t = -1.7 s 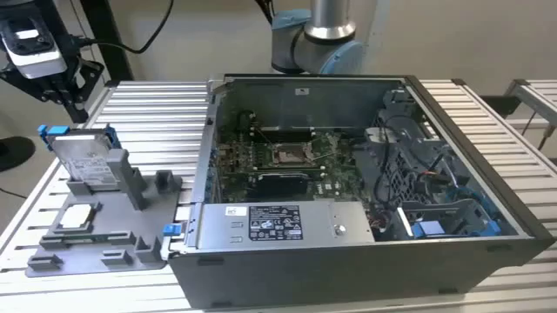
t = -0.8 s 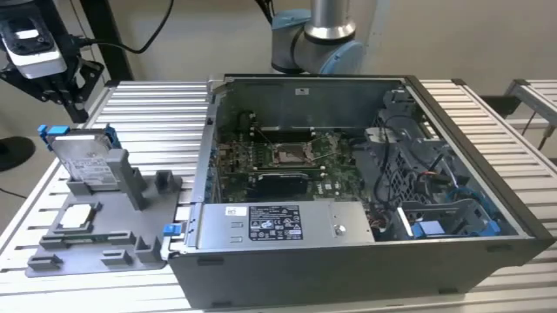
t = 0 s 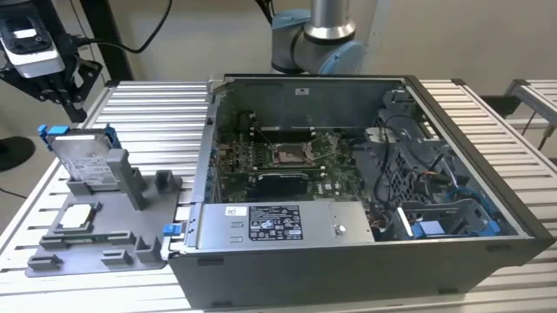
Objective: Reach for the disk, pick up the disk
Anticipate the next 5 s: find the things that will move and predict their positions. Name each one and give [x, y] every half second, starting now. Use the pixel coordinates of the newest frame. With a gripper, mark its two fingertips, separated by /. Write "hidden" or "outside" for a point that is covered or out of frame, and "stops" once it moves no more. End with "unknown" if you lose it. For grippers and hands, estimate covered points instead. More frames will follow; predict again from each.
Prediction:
black two-finger gripper: [76, 123]/[83, 122] [58, 123]/[65, 122] [50, 122]/[57, 121] stops

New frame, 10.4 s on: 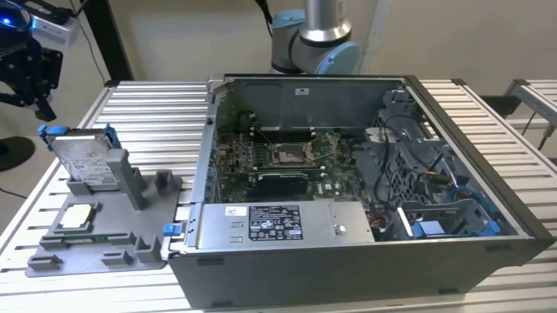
black two-finger gripper: [47, 121]/[51, 117] [47, 121]/[51, 117] [46, 121]/[50, 117] [46, 121]/[50, 117] [46, 121]/[50, 116] [46, 121]/[50, 117] [46, 122]/[50, 117] [45, 124]/[51, 117] [43, 127]/[53, 115] [41, 130]/[55, 114] [40, 132]/[57, 113]

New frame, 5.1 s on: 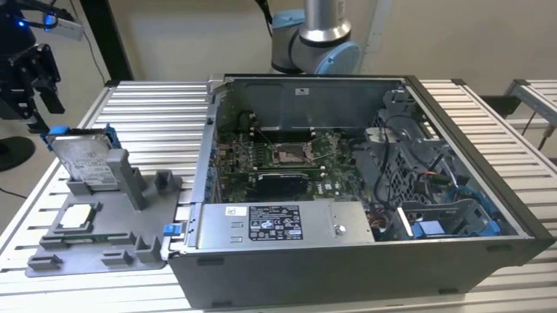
black two-finger gripper: [39, 133]/[57, 113] [43, 137]/[61, 117] [47, 142]/[64, 121] [50, 146]/[67, 125] [53, 150]/[70, 129] [56, 154]/[72, 133] [59, 157]/[74, 137] [61, 161]/[76, 140] [64, 164]/[79, 143] [66, 168]/[81, 147] [68, 170]/[83, 150]

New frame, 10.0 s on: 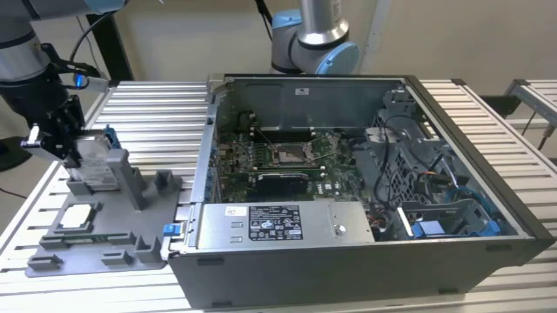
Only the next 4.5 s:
hard disk in blue caddy: [88, 158] [88, 158] [88, 158] [88, 158] [88, 158] [86, 155] [84, 150] [82, 146] [79, 142] [77, 138]
black two-finger gripper: [72, 168]/[81, 154] [73, 166]/[80, 156] [73, 166]/[80, 156] [73, 166]/[80, 156] [73, 166]/[80, 156] [71, 163]/[78, 153] [69, 159]/[76, 149] [66, 155]/[73, 144] [63, 150]/[70, 140] [60, 147]/[67, 136]

